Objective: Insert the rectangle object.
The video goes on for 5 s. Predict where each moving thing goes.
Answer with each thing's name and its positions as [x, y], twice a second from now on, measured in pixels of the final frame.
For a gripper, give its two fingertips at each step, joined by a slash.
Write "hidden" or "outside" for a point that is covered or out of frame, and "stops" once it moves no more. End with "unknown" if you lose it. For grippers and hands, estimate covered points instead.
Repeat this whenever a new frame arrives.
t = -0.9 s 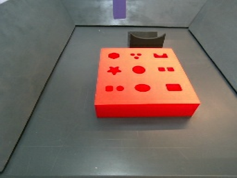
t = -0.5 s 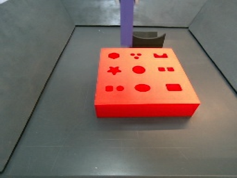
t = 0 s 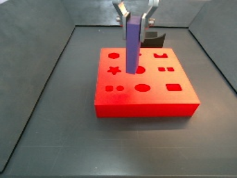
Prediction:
purple rectangular peg: [133, 45] [136, 52] [139, 58] [151, 58] [170, 56] [175, 60] [179, 64] [182, 64] [181, 67] [179, 69] [176, 77]
gripper: [143, 39]/[124, 37] [144, 57]/[127, 51] [146, 58]/[133, 50] [156, 56]/[146, 48] [178, 54]/[169, 46] [182, 60]/[176, 51] [184, 64]/[178, 55] [189, 63]/[182, 54] [186, 68]/[180, 58] [185, 69]/[179, 59] [178, 80]/[173, 70]

